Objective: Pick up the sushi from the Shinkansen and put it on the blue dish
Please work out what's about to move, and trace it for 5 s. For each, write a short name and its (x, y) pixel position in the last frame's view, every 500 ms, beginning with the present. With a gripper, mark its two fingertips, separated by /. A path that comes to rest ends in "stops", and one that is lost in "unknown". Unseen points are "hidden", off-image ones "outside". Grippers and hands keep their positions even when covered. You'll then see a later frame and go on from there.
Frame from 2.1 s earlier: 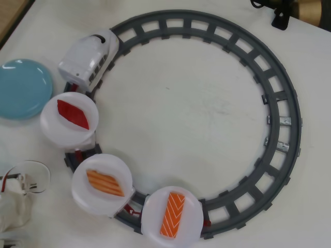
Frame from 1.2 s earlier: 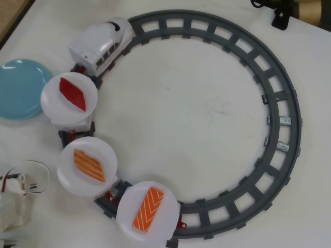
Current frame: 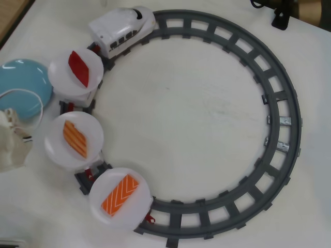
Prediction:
orange salmon sushi with white chevrons: (120, 195) (109, 187) (100, 179) (92, 169) (86, 158) (79, 148) (76, 136) (73, 125) (70, 113) (69, 101) (71, 91)
red tuna sushi: (79, 68) (83, 59) (89, 51) (95, 42) (103, 35) (110, 28) (119, 22) (128, 17) (138, 12) (148, 8) (158, 6)
light orange striped sushi: (75, 138) (72, 127) (70, 116) (70, 105) (73, 95) (76, 85) (80, 76) (84, 66) (88, 56) (94, 47) (101, 40)
white toy Shinkansen locomotive: (123, 31) (132, 26) (142, 22) (152, 19) (162, 17) (173, 16) (183, 16) (193, 17) (204, 18) (214, 20) (223, 23)
white train car with plate: (76, 75) (81, 66) (87, 58) (94, 49) (101, 42) (108, 35) (117, 29) (127, 24) (136, 18) (146, 14) (156, 12)
white train car with plate: (74, 141) (71, 130) (69, 119) (69, 108) (71, 97) (73, 87) (77, 78) (82, 68) (87, 59) (94, 50) (101, 42)
white train car with plate: (121, 199) (109, 191) (100, 183) (92, 173) (86, 163) (79, 153) (76, 142) (72, 131) (69, 119) (69, 108) (70, 98)
white robot gripper: (21, 165)/(20, 150) (40, 158)/(42, 139) (56, 147)/(58, 127) (71, 133)/(71, 112) (72, 123)/(72, 101) (70, 114)/(69, 92) (65, 115)/(64, 92) (60, 119)/(58, 95) (54, 122)/(52, 98) (58, 118)/(57, 93) (65, 102)/(66, 82)

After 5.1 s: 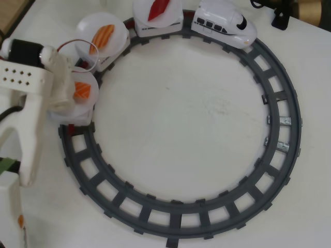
orange salmon sushi with white chevrons: (71, 89) (45, 86) (14, 84) (1, 92) (7, 92) (13, 92) stops
red tuna sushi: (160, 6) (171, 5) (181, 4) (192, 4) (203, 6) (214, 8) (224, 12) (234, 16) (244, 21) (252, 28) (261, 35)
light orange striped sushi: (102, 39) (110, 32) (117, 25) (126, 19) (136, 15) (146, 10) (156, 8) (166, 6) (177, 6) (187, 6) (198, 7)
white toy Shinkansen locomotive: (224, 24) (233, 28) (242, 32) (250, 38) (258, 46) (265, 53) (271, 62) (277, 71) (282, 82) (286, 92) (289, 102)
white train car with plate: (158, 11) (169, 10) (180, 9) (190, 10) (201, 12) (212, 14) (222, 19) (231, 23) (241, 28) (250, 35) (258, 41)
white train car with plate: (102, 41) (111, 34) (119, 28) (128, 22) (139, 18) (149, 14) (159, 12) (169, 10) (180, 9) (191, 10) (202, 11)
white train car with plate: (70, 96) (74, 85) (77, 75) (82, 65) (89, 56) (96, 48) (103, 40) (111, 33) (121, 26) (130, 21) (140, 17)
white robot gripper: (66, 99)/(67, 80) (42, 95)/(40, 78) (13, 93)/(9, 77) outside (7, 101)/(3, 85) (14, 100)/(8, 85) (10, 105)/(4, 86) (5, 111)/(0, 88) outside outside (5, 217)/(4, 207)

